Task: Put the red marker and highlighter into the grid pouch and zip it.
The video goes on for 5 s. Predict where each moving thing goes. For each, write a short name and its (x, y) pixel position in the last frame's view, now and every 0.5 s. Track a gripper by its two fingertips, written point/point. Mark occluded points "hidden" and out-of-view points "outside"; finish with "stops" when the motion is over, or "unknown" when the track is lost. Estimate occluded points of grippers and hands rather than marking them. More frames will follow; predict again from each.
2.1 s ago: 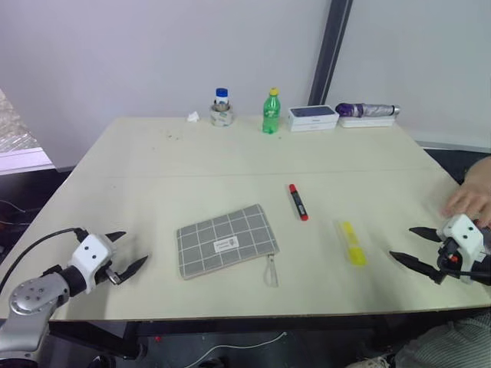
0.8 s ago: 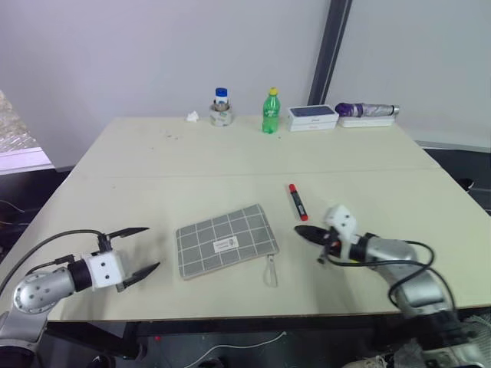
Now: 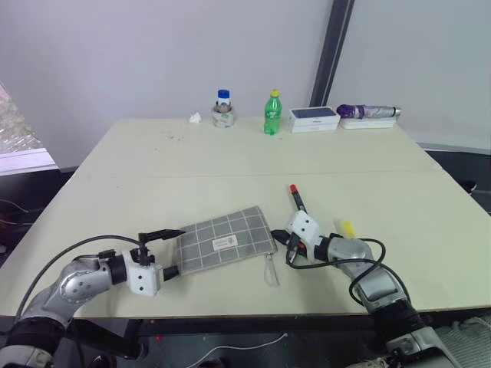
gray grid zipper pouch: (226, 241) (226, 235) (228, 215) (221, 196) (219, 192) (225, 203) (229, 212) (232, 213) (232, 218) (227, 213) (222, 210)
left gripper: (186, 232)/(190, 267) (198, 247)/(196, 250) (193, 225)/(191, 232) (186, 210)/(186, 217) (183, 207)/(185, 212) (190, 213)/(191, 219) (197, 219)/(197, 225) (201, 224)/(203, 229) (205, 225)/(205, 231) (200, 224)/(200, 230) (196, 221)/(196, 227)
right gripper: (270, 233)/(272, 231) (271, 234)/(272, 232) (273, 215)/(293, 193) (257, 207)/(278, 192) (245, 199)/(261, 192) (235, 213)/(243, 209) (221, 228)/(223, 224) (197, 240)/(198, 237) (199, 257)/(201, 247) (258, 253)/(264, 225) (321, 230)/(346, 220)

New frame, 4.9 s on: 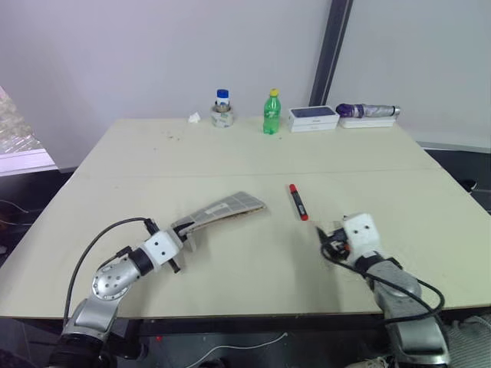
gray grid zipper pouch: (221, 211) (226, 209) (227, 207) (229, 205) (229, 210) (229, 218) (230, 225) (233, 222) stops
yellow highlighter: hidden (352, 241) (300, 236) (271, 226) (268, 227) (249, 228) (237, 231) (245, 221) hidden hidden hidden
left gripper: (195, 222)/(195, 228) (199, 219)/(199, 225) (196, 218)/(196, 224) (197, 216)/(198, 222) (200, 220)/(201, 226) (206, 227)/(205, 232) (206, 233)/(206, 238) (201, 228)/(201, 233) stops
right gripper: (316, 226)/(343, 215) (340, 245)/(358, 238) (296, 245)/(307, 234) (270, 237)/(278, 224) (268, 236)/(274, 223) (254, 235)/(255, 222) (239, 238)/(239, 224) (253, 255)/(256, 215) (294, 218)/(321, 199) (290, 208)/(308, 200) (296, 212)/(304, 206)

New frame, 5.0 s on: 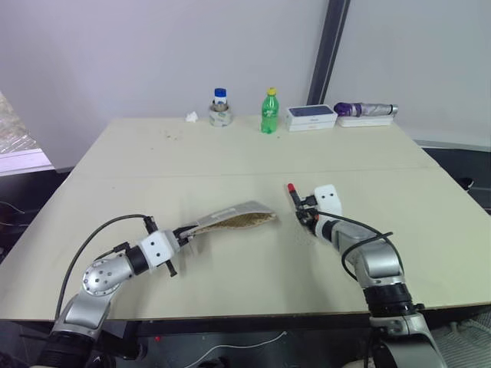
gray grid zipper pouch: (231, 219) (232, 218) (232, 218) (232, 220) (232, 224) (235, 214) (256, 214) (266, 215) (256, 215) (242, 214) (238, 214)
black marker with red cap: (297, 202) (288, 196) (273, 231) (266, 232) (243, 228) (246, 211) hidden hidden hidden hidden hidden
left gripper: (199, 225)/(199, 231) (201, 224)/(201, 229) (202, 223)/(202, 228) (204, 225)/(204, 230) (211, 227)/(211, 233) (212, 228)/(211, 234) (232, 221)/(231, 227) (243, 220)/(242, 226) (235, 222)/(234, 227) (221, 225)/(220, 231) (215, 227)/(214, 232)
right gripper: (296, 212)/(304, 206) (297, 212)/(303, 205) (285, 244)/(292, 235) (273, 242)/(278, 233) (236, 235)/(240, 227) (260, 226)/(269, 195) (259, 271)/(272, 248) (232, 246)/(246, 232) (260, 236)/(263, 233) (296, 226)/(298, 224) (312, 220)/(314, 218)

